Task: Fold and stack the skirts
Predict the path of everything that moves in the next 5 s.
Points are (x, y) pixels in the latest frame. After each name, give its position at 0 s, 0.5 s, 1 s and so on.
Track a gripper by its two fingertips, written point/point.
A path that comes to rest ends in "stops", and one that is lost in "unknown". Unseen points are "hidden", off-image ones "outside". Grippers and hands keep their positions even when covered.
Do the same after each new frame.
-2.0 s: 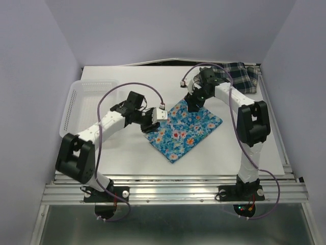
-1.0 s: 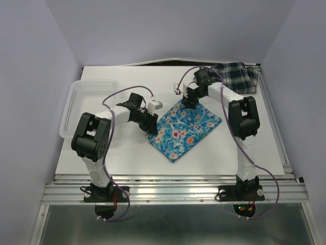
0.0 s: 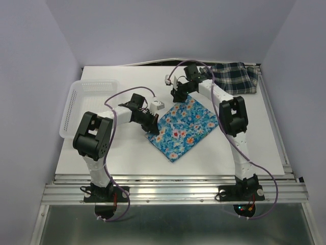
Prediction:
blue floral skirt: (183, 129) (181, 128) (180, 126) (179, 126) (179, 125) (181, 125) (179, 126) (175, 133) (178, 131) (179, 130) (176, 134)
robot's left gripper: (160, 133)/(160, 133) (157, 127)/(157, 127) (153, 127)/(154, 127) (142, 106)/(147, 116) (147, 140)/(144, 145) (155, 136)/(154, 137) (155, 135)/(155, 135) (150, 149)/(148, 153) (155, 143)/(151, 148) (154, 146)/(154, 146) (159, 143)/(153, 151)
robot's right gripper: (173, 102)/(174, 98) (173, 108)/(173, 106) (173, 107)/(174, 101) (177, 96)/(185, 89) (182, 116)/(190, 112) (185, 115)/(194, 111) (183, 117)/(190, 113) (182, 112)/(189, 107) (187, 115)/(194, 110) (187, 116)/(193, 112) (181, 119)/(187, 115)

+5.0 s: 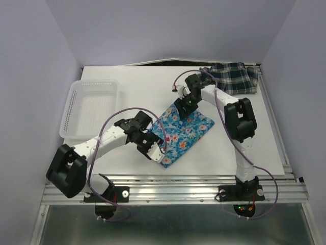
blue floral skirt: (176, 134) (176, 134) (179, 127) (182, 120) (182, 120) (182, 120) (181, 120) (175, 123) (169, 125) (171, 129) (171, 130)
robot's left gripper: (159, 143)/(153, 151) (150, 116)/(154, 126) (146, 117)/(153, 122) (141, 111)/(151, 114) (140, 107)/(149, 110) (138, 107)/(147, 109) (133, 103)/(143, 105) (131, 102)/(141, 103) (131, 102)/(141, 103) (130, 102)/(140, 103) (128, 102)/(138, 103)
robot's right gripper: (181, 120)/(187, 115) (183, 117)/(188, 113) (192, 126)/(195, 121) (173, 126)/(178, 114) (169, 147)/(175, 137) (168, 151)/(174, 140) (168, 145)/(169, 143) (166, 140)/(166, 140) (160, 132)/(160, 132) (161, 154)/(164, 149) (160, 160)/(164, 151)

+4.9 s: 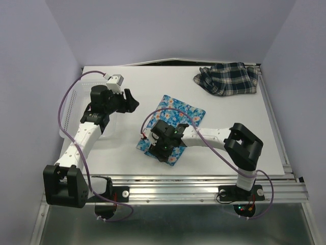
blue floral skirt: (171, 130) (172, 129) (166, 128) (168, 124) (169, 123) (169, 127) (170, 128) (171, 124) (171, 125) (171, 128) (171, 128)
robot's left gripper: (129, 102)/(138, 103) (126, 101)/(136, 102) (124, 101)/(134, 101) (123, 98)/(133, 99) (136, 101)/(140, 102) (156, 121)/(156, 121) (156, 127)/(156, 127) (156, 127)/(156, 127) (154, 126)/(154, 126) (155, 112)/(156, 112) (157, 120)/(157, 120)
robot's right gripper: (160, 161)/(164, 152) (157, 160)/(163, 148) (153, 151)/(154, 150) (158, 146)/(158, 145) (160, 137)/(160, 137) (167, 147)/(167, 146) (167, 141)/(167, 140) (178, 121)/(178, 121) (180, 128)/(181, 127) stops

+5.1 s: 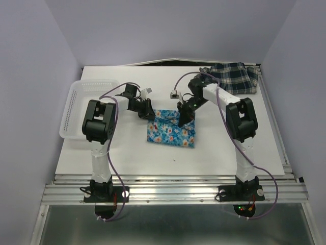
blue floral skirt: (171, 128) (171, 127) (172, 124) (173, 123) (174, 121) (174, 121) (174, 121) (174, 119) (174, 119) (173, 117) (171, 117)
robot's right gripper: (179, 126)/(179, 126) (177, 123)/(177, 123) (178, 118)/(178, 118) (174, 115)/(177, 108) (183, 99)/(188, 94) (188, 115)/(195, 114) (188, 114)/(192, 114) (187, 108)/(187, 108) (186, 105)/(187, 105) (184, 101)/(184, 101) (181, 103)/(181, 103)

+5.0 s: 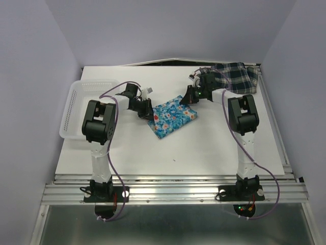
blue floral skirt: (171, 117) (169, 116) (172, 116) (172, 114) (172, 114) (171, 112) (180, 90) (196, 71) (212, 69) (224, 69) (222, 73)
robot's left gripper: (156, 119)/(156, 119) (140, 91)/(145, 92) (170, 119)/(171, 118) (167, 116)/(168, 116) (166, 116)/(167, 115) (165, 114)/(167, 114) (156, 98)/(167, 100) (155, 94)/(167, 98) (155, 98)/(167, 102) stops
robot's right gripper: (181, 103)/(181, 103) (180, 103)/(181, 103) (177, 98)/(184, 98) (185, 100)/(196, 102) (184, 107)/(189, 110) (186, 108)/(186, 108) (192, 84)/(192, 84) (203, 65)/(203, 65) (222, 62)/(222, 62) (235, 64)/(235, 64) (235, 75)/(238, 74)

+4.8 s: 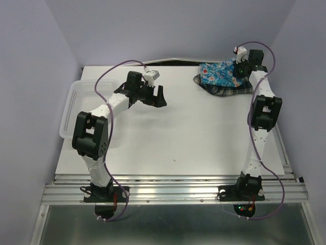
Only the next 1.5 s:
robot's left gripper: (155, 100)/(166, 104) (155, 98)/(166, 102) (130, 70)/(144, 74) (117, 101)/(133, 107)
robot's right gripper: (234, 74)/(234, 74) (232, 74)/(245, 69) (236, 52)/(252, 49) (221, 112)/(234, 112)

